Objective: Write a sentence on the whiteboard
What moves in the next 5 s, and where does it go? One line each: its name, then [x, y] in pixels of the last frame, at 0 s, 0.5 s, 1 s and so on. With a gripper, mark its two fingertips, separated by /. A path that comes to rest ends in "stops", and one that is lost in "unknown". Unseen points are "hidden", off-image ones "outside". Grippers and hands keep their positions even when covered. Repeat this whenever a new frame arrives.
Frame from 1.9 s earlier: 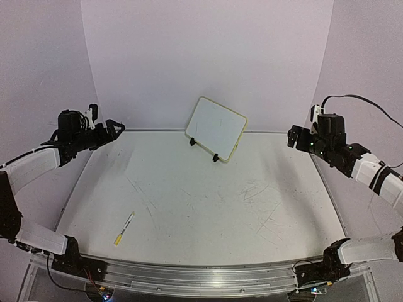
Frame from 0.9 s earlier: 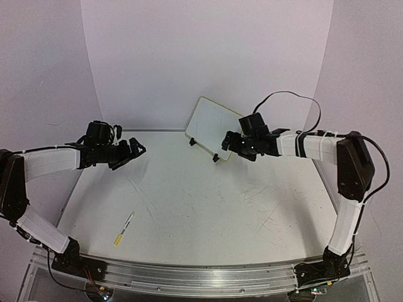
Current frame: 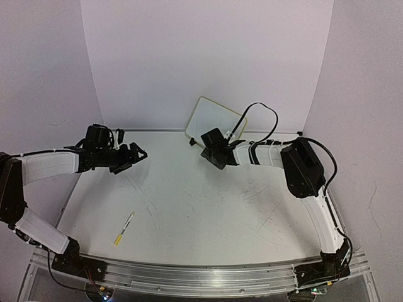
yellow-framed whiteboard: [216, 129] [216, 129] [216, 129] [215, 129] [217, 144] [217, 162] [217, 166] [219, 165] stops
robot's left gripper: [131, 164]/[146, 155] [129, 155]/[144, 147] [128, 152]/[143, 144] [128, 152]/[143, 145] [130, 159]/[145, 151] [157, 173]/[172, 167] [174, 179]/[184, 176] [187, 173]/[189, 172] [193, 173]/[194, 174] [177, 180]/[186, 182] [140, 188]/[155, 182]
robot's right gripper: [208, 152]/[218, 159] [208, 153]/[217, 159] [213, 156]/[220, 161] [218, 159]/[220, 160] [229, 172]/[231, 172] [241, 193]/[244, 192] [237, 194]/[247, 192] [245, 179]/[260, 177] [247, 178]/[261, 176] [244, 179]/[264, 175] [239, 172]/[258, 168]

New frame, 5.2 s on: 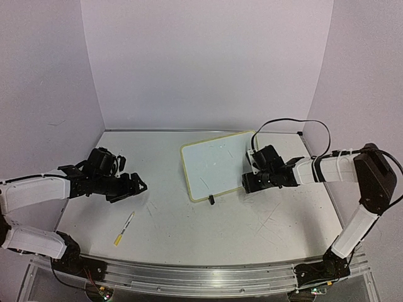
white marker: [127, 225] [127, 225] [127, 225] [132, 222] [145, 215] [164, 205] [200, 187] [203, 182] [206, 168] [208, 163] [214, 154]
yellow marker cap: [118, 240] [118, 240] [118, 240] [124, 237] [140, 230] [159, 221] [191, 204] [192, 198] [192, 184] [193, 179] [198, 171]
robot's left gripper: [128, 194]/[146, 188] [122, 200]/[141, 193] [122, 199]/[139, 191] [116, 219]/[134, 213] [121, 227]/[127, 226] [172, 197]/[174, 198] [201, 187]/[203, 188] [192, 181]/[205, 191] [194, 184]/[199, 188] [194, 182]/[196, 184] [201, 172]/[203, 174]
robot's right gripper: [243, 184]/[257, 180] [242, 192]/[251, 189] [243, 190]/[246, 190] [236, 193]/[249, 190] [249, 174]/[258, 174] [222, 172]/[236, 171] [202, 168]/[211, 171] [207, 168]/[208, 168] [210, 156]/[211, 156] [206, 157]/[218, 159] [202, 165]/[208, 165]

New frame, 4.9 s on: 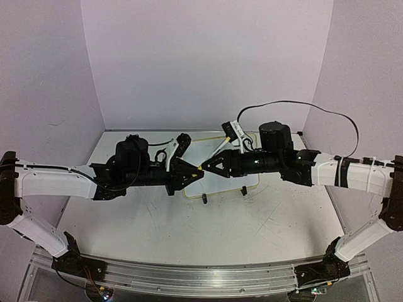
white marker: [213, 154] [214, 154] [215, 155] [216, 158] [260, 140] [259, 147] [258, 148] [258, 148] [251, 150] [238, 152] [226, 154]
yellow marker cap: [198, 171] [199, 171] [198, 173] [195, 176] [160, 186] hidden hidden hidden hidden hidden [140, 209]
robot's left gripper: [201, 172]/[203, 174] [201, 172]/[203, 175] [201, 172]/[203, 175] [199, 173]/[200, 176] [160, 186]/[163, 187] [145, 208]/[148, 208] [141, 211]/[144, 212] [137, 211]/[144, 213] [136, 189]/[153, 191] [189, 157]/[197, 158] [206, 170]/[209, 173]
robot's right gripper: [203, 166]/[210, 167] [203, 161]/[205, 161] [202, 163]/[204, 163] [205, 162]/[205, 162] [258, 137]/[258, 137] [250, 151]/[251, 150] [249, 151]/[250, 151] [249, 151]/[250, 151] [245, 156]/[246, 156] [219, 165]/[219, 164] [207, 164]/[207, 164]

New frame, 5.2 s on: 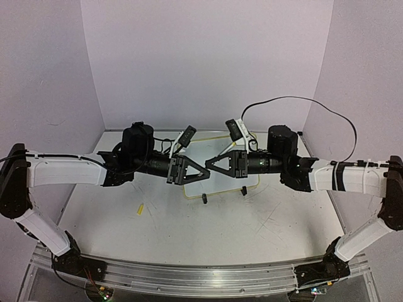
white marker: [221, 155] [221, 155] [220, 157] [220, 158] [225, 152] [231, 145] [233, 142] [233, 140] [234, 137] [230, 137] [217, 141]
robot's left gripper: [208, 173]/[209, 175] [208, 173]/[209, 174] [207, 176]/[208, 177] [207, 176]/[207, 177] [207, 176]/[207, 177] [162, 152]/[169, 151] [154, 167]/[167, 162] [161, 170]/[172, 167] [170, 177]/[178, 175] [172, 175]/[179, 173] [180, 172]/[184, 171]
robot's right gripper: [206, 165]/[206, 165] [206, 165]/[207, 165] [206, 165]/[206, 165] [205, 166]/[206, 166] [205, 167]/[205, 167] [223, 151]/[224, 150] [233, 129]/[235, 128] [239, 133]/[241, 133] [225, 141]/[226, 141] [222, 140]/[224, 140] [204, 147]/[205, 146]

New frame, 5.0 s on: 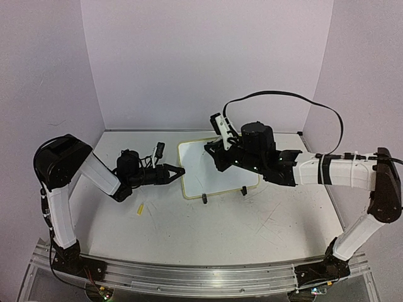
white marker: [219, 141] [203, 143] [196, 140] [195, 142] [196, 142] [196, 143] [196, 143] [197, 144] [197, 148] [197, 151] [197, 152]
robot's right gripper: [206, 147]/[207, 146] [192, 148]/[193, 147] [185, 142]/[186, 141] [185, 143]/[186, 141] [186, 142]/[187, 141] [186, 143]/[187, 142] [186, 143]/[187, 142] [186, 144]/[188, 142] [188, 152]/[189, 151] [188, 153]/[189, 152] [187, 156]/[188, 155]

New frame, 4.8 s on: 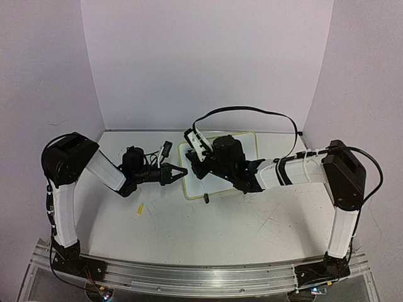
white marker: [197, 152] [197, 152] [196, 147] [199, 146] [201, 147] [199, 149] [197, 150] [199, 151] [202, 154] [206, 150] [209, 142]
robot's right gripper: [187, 155]/[188, 154] [188, 154]/[189, 153] [187, 146]/[189, 145] [190, 144]/[191, 143] [193, 146]/[195, 145] [192, 148]/[193, 147] [188, 150]/[190, 149] [192, 149]/[194, 148] [195, 153]/[197, 152] [196, 153]/[198, 152] [201, 140]/[203, 139]

